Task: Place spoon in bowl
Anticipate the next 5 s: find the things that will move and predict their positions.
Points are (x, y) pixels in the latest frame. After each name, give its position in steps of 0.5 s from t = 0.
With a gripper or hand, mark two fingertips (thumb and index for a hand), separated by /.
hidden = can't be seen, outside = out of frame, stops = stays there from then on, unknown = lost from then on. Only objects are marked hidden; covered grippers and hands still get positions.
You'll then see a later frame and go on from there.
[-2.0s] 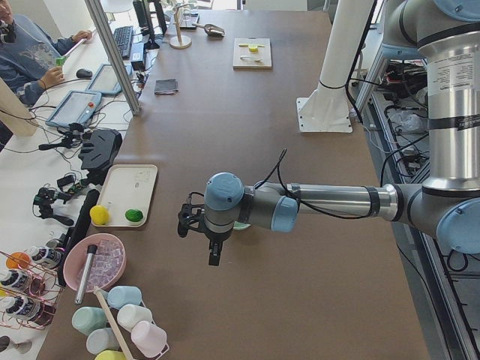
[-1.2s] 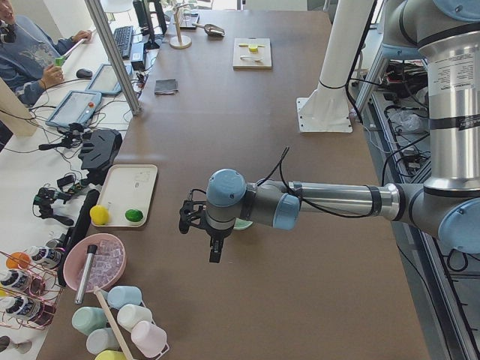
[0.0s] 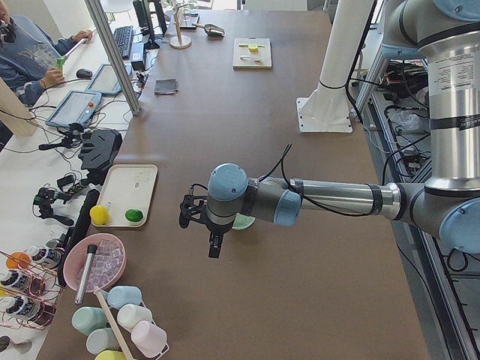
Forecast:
light green bowl: (240, 216) (240, 216) (240, 216) (240, 216) (240, 216) (240, 216) (240, 216) (240, 216) (238, 210) (236, 202) (233, 192)
robot's left gripper: (213, 252)/(217, 225) (212, 250)/(217, 223) (211, 247)/(216, 220) (214, 240)/(218, 215) (221, 231)/(225, 209) (224, 237)/(228, 217) (228, 236)/(233, 219) (232, 234)/(235, 224) (233, 235)/(236, 226) (233, 227)/(233, 227) (227, 194)/(227, 193)
robot's right gripper: (243, 6)/(243, 0) (243, 6)/(244, 1) (243, 6)/(244, 2) (243, 7)/(243, 3) (243, 12)/(243, 7) (244, 16)/(242, 12) (244, 17)/(243, 13) (245, 16)/(244, 12) (245, 16)/(244, 12) (245, 16)/(244, 12) (243, 20)/(243, 15)

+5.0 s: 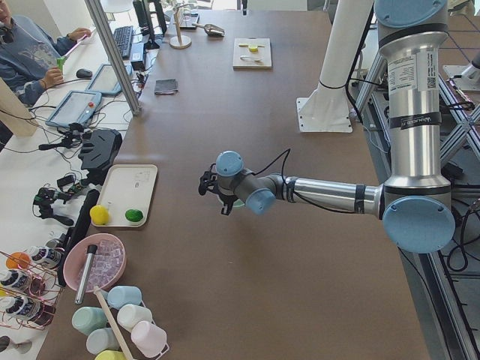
light green bowl: (234, 195) (225, 148) (231, 122) (241, 111) (248, 104) (249, 104) (249, 106) (249, 108) (249, 108) (249, 108) hidden
white spoon: (251, 58) (251, 58) (251, 58) (251, 58) (251, 58) (251, 58) (251, 58) (251, 59) (248, 67) (245, 75) hidden
hand on the right: (84, 35)/(90, 34) (30, 9)/(26, 4) (27, 6)/(22, 1) (25, 7)/(20, 2) (26, 11)/(20, 7) (33, 21)/(28, 18) (47, 36)/(43, 33) (61, 51)/(57, 48) (41, 28)/(36, 23) (23, 9)/(18, 2) (20, 11)/(14, 3)
robot's left gripper: (227, 196)/(227, 195) (223, 160)/(223, 159) (231, 133)/(231, 132) (243, 118)/(243, 118) (249, 114)/(249, 114) (250, 113)/(250, 113) (250, 114)/(250, 113) (250, 117)/(250, 106) (252, 119)/(253, 106) (245, 138)/(249, 125) (235, 153)/(241, 140)
robot's right gripper: (243, 19)/(243, 14) (242, 35)/(243, 29) (245, 43)/(246, 37) (246, 52)/(248, 45) (245, 58)/(247, 51) (244, 62)/(246, 56) (245, 61)/(246, 59) (246, 60)/(246, 59) (241, 63)/(241, 62) (239, 80)/(239, 79) (237, 95)/(237, 94)

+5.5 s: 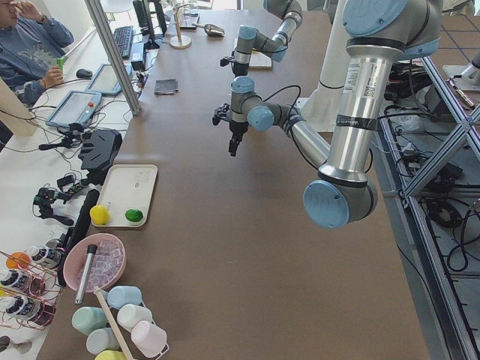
robot's left gripper: (233, 156)/(239, 143) (231, 158)/(237, 145) (227, 163)/(234, 148) (221, 182)/(230, 166) (226, 208)/(235, 188) (227, 238)/(235, 215) (232, 256)/(237, 230) (237, 266)/(240, 238) (230, 265)/(233, 237) (226, 260)/(229, 232) (221, 258)/(226, 230)
robot's right gripper: (234, 100)/(234, 99) (230, 98)/(234, 96) (231, 72)/(235, 68) (233, 41)/(234, 37) (238, 19)/(237, 14) (243, 8)/(240, 2) (245, 6)/(243, 0) (250, 8)/(247, 2) stops

